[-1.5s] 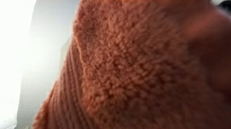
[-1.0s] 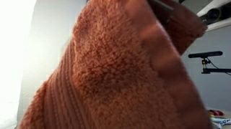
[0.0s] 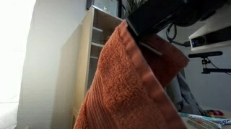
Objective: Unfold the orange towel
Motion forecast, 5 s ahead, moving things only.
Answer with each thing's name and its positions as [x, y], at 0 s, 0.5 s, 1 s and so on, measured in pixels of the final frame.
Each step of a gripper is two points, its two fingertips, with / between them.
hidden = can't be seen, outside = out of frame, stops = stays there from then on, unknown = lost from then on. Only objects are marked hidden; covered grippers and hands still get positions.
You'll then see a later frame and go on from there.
orange towel: [133, 88] [134, 93] [135, 98] [138, 103] [143, 108] [148, 112] [149, 110] [148, 110] [142, 108] [141, 109] [141, 110]
gripper: [112, 48]/[112, 48] [117, 57]/[117, 57] [121, 63]/[121, 63] [126, 78]/[126, 78] [132, 93]/[132, 93] [153, 112]/[153, 112] [143, 91]/[143, 91] [144, 92]/[144, 92] [142, 76]/[142, 76] [145, 69]/[145, 69] [148, 79]/[148, 79]

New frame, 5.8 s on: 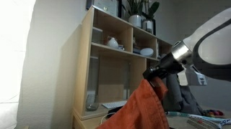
orange towel: [141, 111] [140, 111] [139, 108] [141, 108] [144, 109] [146, 111] [147, 111] [146, 112] [146, 113] [145, 114] [144, 117]
gripper: [147, 80]/[147, 80] [147, 82]/[147, 82] [151, 76]/[151, 76] [157, 75]/[157, 75] [164, 78]/[164, 78] [166, 81]/[166, 81] [167, 83]/[167, 83] [167, 84]/[167, 84] [166, 84]/[166, 84] [167, 85]/[165, 84] [172, 87]/[162, 84]

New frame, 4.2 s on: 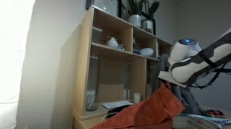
orange towel: [146, 113] [145, 115] [144, 118] stops
gripper: [166, 84]/[166, 84] [169, 86]/[164, 85] [173, 86]/[161, 83] [163, 83]/[151, 79] [147, 74]/[136, 69] [139, 65]/[129, 59] [138, 66]/[128, 60] [132, 66]/[122, 59] [131, 66]/[122, 59] [129, 63]/[119, 56] [116, 41]/[108, 27]

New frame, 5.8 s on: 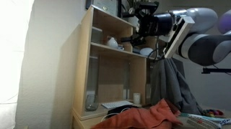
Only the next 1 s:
gripper: [120, 40]/[121, 17] [123, 50]/[123, 35] [125, 56]/[123, 43]

